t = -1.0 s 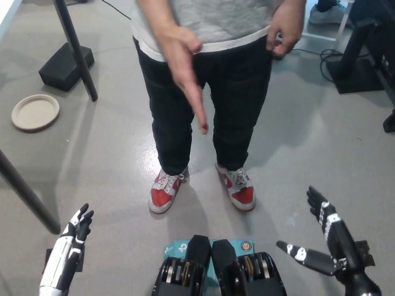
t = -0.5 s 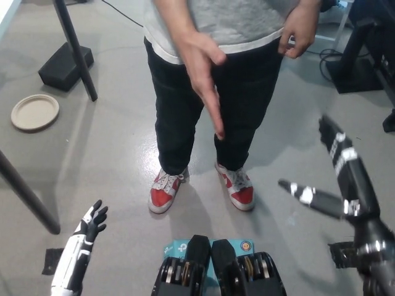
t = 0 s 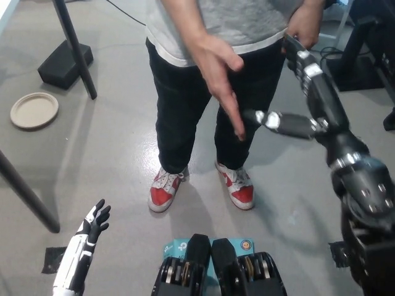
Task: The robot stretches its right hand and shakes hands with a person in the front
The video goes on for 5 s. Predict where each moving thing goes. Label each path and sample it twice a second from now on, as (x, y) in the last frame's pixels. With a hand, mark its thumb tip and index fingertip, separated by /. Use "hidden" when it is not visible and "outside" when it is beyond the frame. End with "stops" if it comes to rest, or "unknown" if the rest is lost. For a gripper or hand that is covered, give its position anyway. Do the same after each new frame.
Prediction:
left robot hand: (85, 220)/(103, 200) (85, 218)/(103, 198) (85, 214)/(103, 194) (84, 211)/(102, 191) (84, 211)/(102, 191) (84, 213)/(102, 192) (85, 212)/(102, 191) (85, 207)/(103, 186) (85, 208)/(103, 187) (85, 205)/(102, 185) (85, 203)/(102, 183)
right robot hand: (244, 113)/(286, 35) (202, 96)/(229, 25) (192, 94)/(211, 36) (201, 69)/(213, 27) (209, 26)/(225, 3) (236, 10)/(257, 0) (231, 75)/(243, 41) (222, 48)/(227, 8) (231, 17)/(250, 1) (229, 43)/(239, 9) (218, 84)/(231, 54)
human hand on the left: (241, 66)/(243, 139) (261, 56)/(269, 118) (260, 64)/(252, 113) (262, 61)/(259, 89) (279, 35)/(272, 62) (325, 18)/(307, 49) (285, 68)/(281, 101) (285, 47)/(276, 73) (315, 26)/(304, 52) (294, 37)/(288, 70) (270, 76)/(260, 115)

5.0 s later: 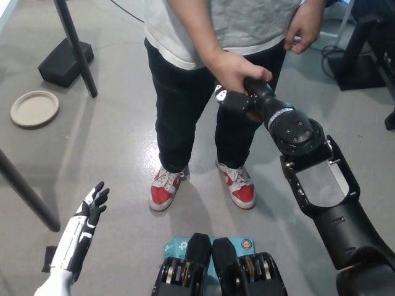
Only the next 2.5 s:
left robot hand: (85, 203)/(102, 183) (85, 203)/(102, 183) (84, 201)/(102, 181) (84, 200)/(102, 181) (85, 199)/(103, 179) (87, 187)/(106, 168)
right robot hand: (218, 84)/(231, 54) (210, 87)/(221, 39) (260, 120)/(288, 44) (309, 197)/(338, 140) (304, 223)/(337, 175) (303, 216)/(338, 165)
human hand on the left: (270, 76)/(260, 115) (267, 70)/(259, 131) (242, 64)/(244, 134) (165, 44)/(157, 88) (35, 47)/(23, 68) outside
human hand on the right: (286, 49)/(293, 51) (285, 49)/(292, 52) (282, 51)/(289, 51) (275, 57)/(281, 60) (249, 51)/(256, 56) (235, 37)/(247, 46)

